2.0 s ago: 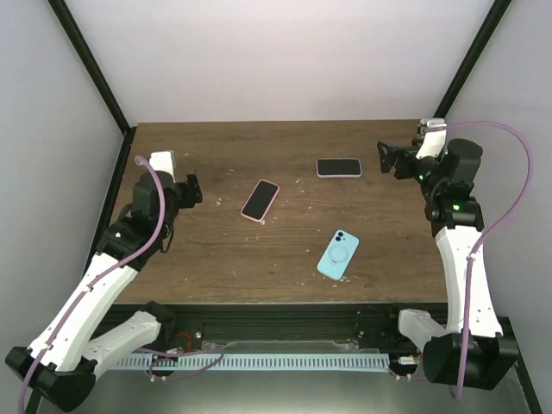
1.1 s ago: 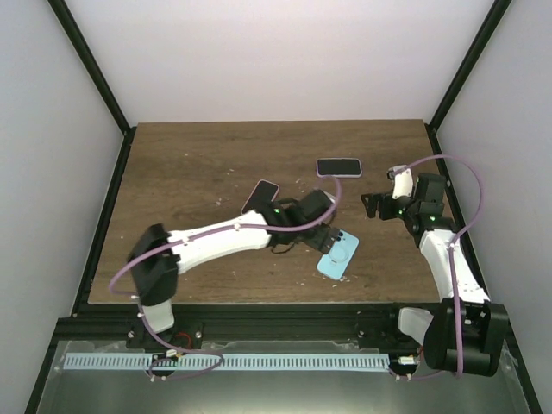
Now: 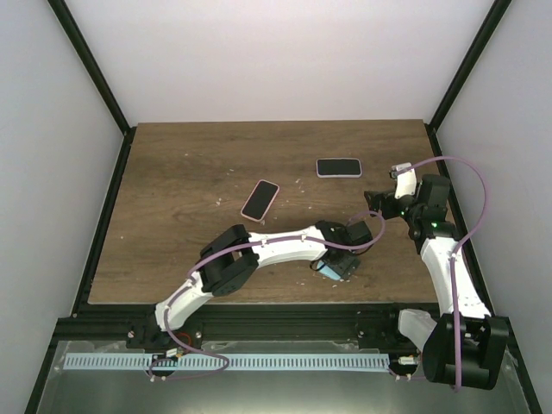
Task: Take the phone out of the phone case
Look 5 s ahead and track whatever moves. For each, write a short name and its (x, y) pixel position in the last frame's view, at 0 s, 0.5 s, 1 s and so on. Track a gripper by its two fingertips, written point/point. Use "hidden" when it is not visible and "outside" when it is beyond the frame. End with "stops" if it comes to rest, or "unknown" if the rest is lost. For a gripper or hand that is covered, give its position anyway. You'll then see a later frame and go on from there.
dark blue phone: (338, 255) (306, 264) (279, 272) (279, 271) (281, 256) (288, 206) (298, 209) (307, 213) (312, 216) (317, 211) (323, 202)
light blue phone case: (338, 255) (306, 264) (279, 272) (279, 271) (281, 256) (288, 206) (298, 209) (307, 213) (312, 216) (317, 211) (322, 202)
robot's left gripper: (323, 249)/(346, 267) (282, 265)/(302, 282) (267, 260)/(290, 280) (275, 255)/(294, 273) (281, 236)/(301, 251) (284, 196)/(302, 203) (295, 193)/(304, 204) (305, 199)/(313, 210) (310, 199)/(317, 211) (310, 199)/(319, 211) (300, 188)/(318, 194)
robot's right gripper: (366, 193)/(396, 186) (365, 193)/(395, 186) (365, 194)/(395, 188) (365, 194)/(395, 188) (357, 197)/(383, 188) (334, 220)/(340, 196) (315, 240)/(313, 218) (315, 242)/(308, 222) (314, 238)/(306, 220) (310, 234)/(308, 219) (311, 218)/(324, 202)

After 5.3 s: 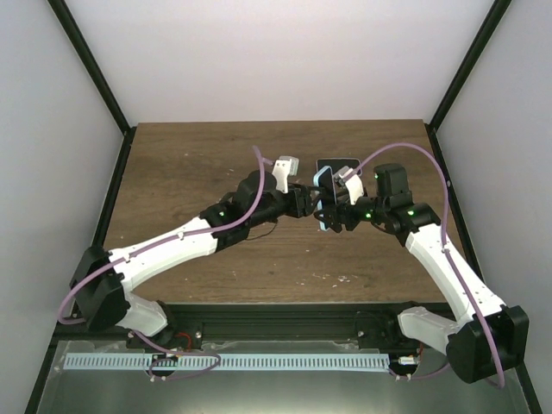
dark blue phone: (326, 198) (327, 197) (305, 214) (288, 244) (288, 261) (289, 263) (288, 260) (276, 246) (270, 237) (278, 240) (280, 242)
light blue phone case: (325, 198) (327, 197) (305, 214) (288, 244) (288, 261) (289, 263) (288, 260) (276, 246) (270, 237) (278, 240) (280, 242)
robot's left gripper: (307, 187)/(324, 190) (322, 186)/(324, 186) (301, 197)/(303, 198) (280, 242)/(281, 245) (286, 251)/(286, 254) (286, 251)/(287, 255) (279, 240)/(285, 258) (283, 246)/(284, 249) (266, 227)/(267, 229) (275, 230)/(276, 232) (278, 231)/(278, 233)
robot's right gripper: (315, 214)/(331, 199) (318, 212)/(335, 198) (313, 221)/(328, 199) (312, 241)/(311, 224) (299, 250)/(297, 241) (298, 246)/(297, 244) (296, 243)/(295, 241) (296, 245)/(292, 231) (300, 264)/(295, 248) (302, 271)/(297, 258) (301, 269)/(299, 263)

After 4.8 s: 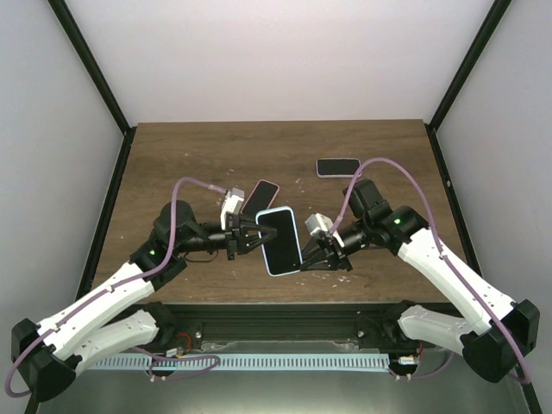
dark blue phone: (279, 241) (282, 244) (286, 244) (285, 240) (281, 234) (278, 229) (280, 229) (283, 229) (281, 237) stops
light blue phone case: (279, 241) (282, 244) (286, 244) (285, 240) (281, 234) (278, 229) (280, 229) (283, 229) (281, 237) stops
robot's left gripper: (276, 231)/(277, 233) (279, 232)/(279, 233) (285, 232)/(285, 233) (286, 228)/(286, 229) (280, 221)/(280, 222) (278, 219)/(278, 220) (277, 223)/(278, 224) (284, 222)/(285, 222) (286, 233)/(292, 235) (274, 218)/(279, 221) (281, 224)/(281, 224)
robot's right gripper: (300, 268)/(298, 261) (302, 271)/(300, 265) (304, 272)/(302, 267) (300, 266)/(299, 262) (294, 256)/(292, 249) (292, 246)/(289, 230) (292, 238)/(290, 222) (296, 238)/(296, 238) (293, 244)/(293, 244) stops

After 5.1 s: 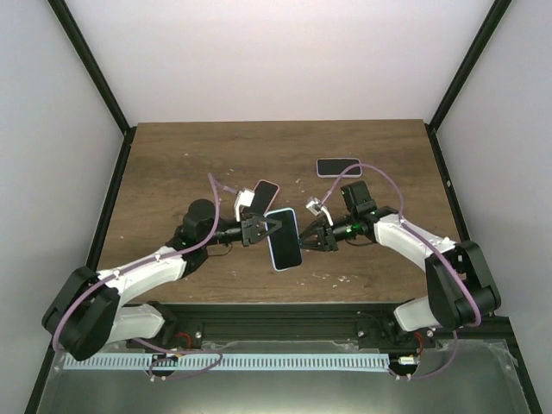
dark blue phone: (283, 239) (285, 233) (291, 230) (304, 232) (312, 236) (311, 236) stops
light blue phone case: (283, 239) (285, 233) (292, 230) (305, 232) (313, 236) stops
robot's left gripper: (281, 224)/(282, 224) (285, 218)/(285, 219) (273, 202)/(285, 204) (285, 231)/(303, 239) (303, 246)/(318, 256) (309, 245)/(324, 257) (308, 244)/(322, 255) (306, 244)/(320, 254) (301, 242)/(316, 253) (286, 239)/(300, 247) (295, 240)/(311, 252)
robot's right gripper: (295, 245)/(294, 243) (297, 240)/(297, 240) (300, 241)/(300, 240) (318, 240)/(318, 240) (322, 243)/(323, 243) (321, 243)/(321, 243) (319, 243)/(320, 243) stops

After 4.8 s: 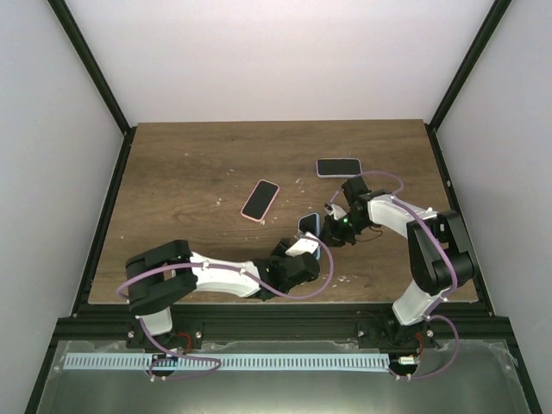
dark blue phone: (308, 236) (307, 236) (306, 236) (306, 236) (305, 236) (307, 233) (305, 233) (298, 229) (290, 225) (278, 227) (275, 225)
light blue phone case: (309, 236) (309, 236) (308, 236) (308, 236) (308, 236) (311, 234) (311, 235) (314, 232) (319, 225) (342, 208) (385, 208)
robot's left gripper: (290, 240)/(306, 251) (301, 242)/(317, 254) (303, 242)/(317, 253) (301, 242)/(317, 254) (295, 243)/(311, 255) (300, 243)/(307, 250) (302, 245)/(302, 246) (296, 247)/(297, 248) (285, 239)/(286, 240) (271, 243)/(272, 243) (268, 242)/(269, 243)
robot's right gripper: (316, 244)/(317, 244) (316, 244)/(317, 245) (316, 244)/(317, 245) (316, 245)/(316, 245) (314, 244)/(315, 244) (314, 242)/(314, 242) (313, 240)/(313, 240) (309, 242)/(310, 242) (326, 238)/(326, 238) (358, 213)/(359, 213) (398, 215)/(398, 215)

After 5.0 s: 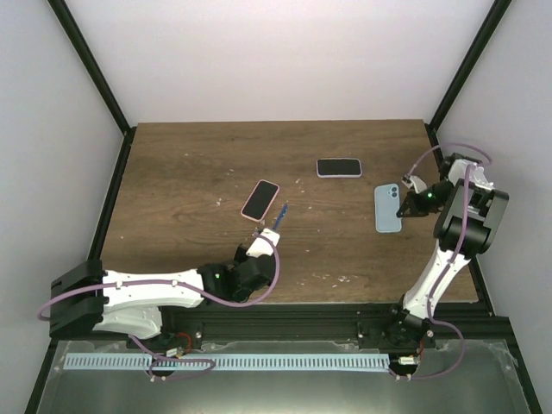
dark blue phone: (275, 225) (278, 229) (302, 222) (314, 223) stops
phone in pink case: (260, 200) (260, 200) (260, 200) (260, 200) (260, 200) (260, 200) (260, 200) (261, 201) (263, 203) (267, 208) (267, 216)
robot's left gripper: (268, 242)/(269, 243) (271, 244)/(272, 245) (302, 230)/(303, 231) (314, 232)/(316, 234) (311, 235)/(324, 250) (264, 194)/(292, 205) (249, 191)/(276, 197) (247, 194)/(273, 199) (250, 196)/(277, 204) (259, 195)/(280, 201) (256, 212)/(278, 218)
robot's right gripper: (398, 216)/(398, 216) (393, 215)/(404, 216) (391, 197)/(406, 197) (384, 191)/(400, 191) (383, 192)/(399, 192) (379, 196)/(394, 196) (378, 198)/(393, 198) (377, 201)/(391, 201) stops

